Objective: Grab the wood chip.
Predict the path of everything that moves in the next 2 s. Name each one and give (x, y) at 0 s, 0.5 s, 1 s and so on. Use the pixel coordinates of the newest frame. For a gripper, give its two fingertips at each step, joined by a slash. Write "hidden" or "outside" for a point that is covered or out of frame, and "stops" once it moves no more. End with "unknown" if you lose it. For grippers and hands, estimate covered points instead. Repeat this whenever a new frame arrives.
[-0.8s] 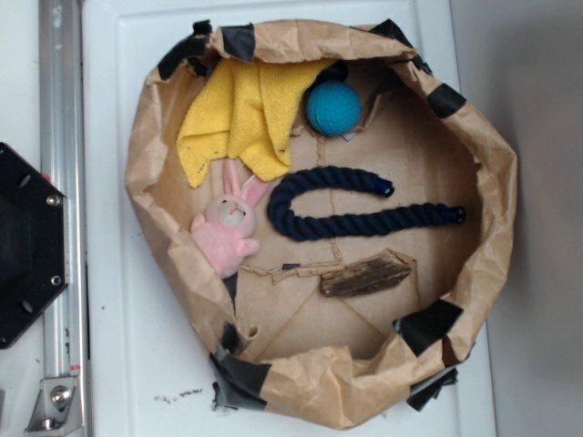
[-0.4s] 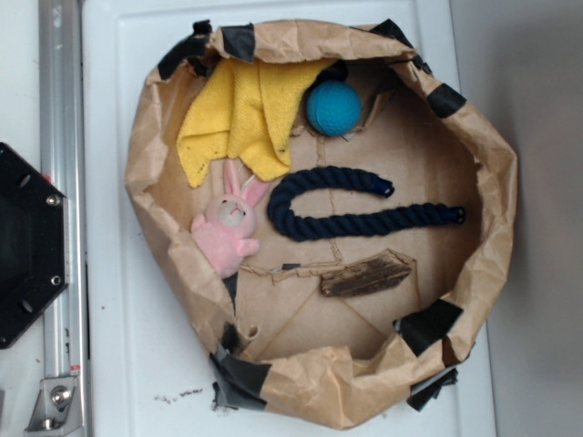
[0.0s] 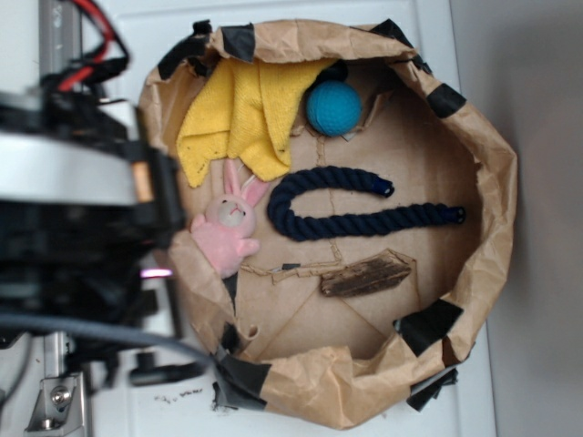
black robot gripper: (137, 182)/(132, 296) (274, 176)/(269, 292) (362, 181)/(357, 294) (374, 200)/(369, 305) (387, 220)/(381, 316)

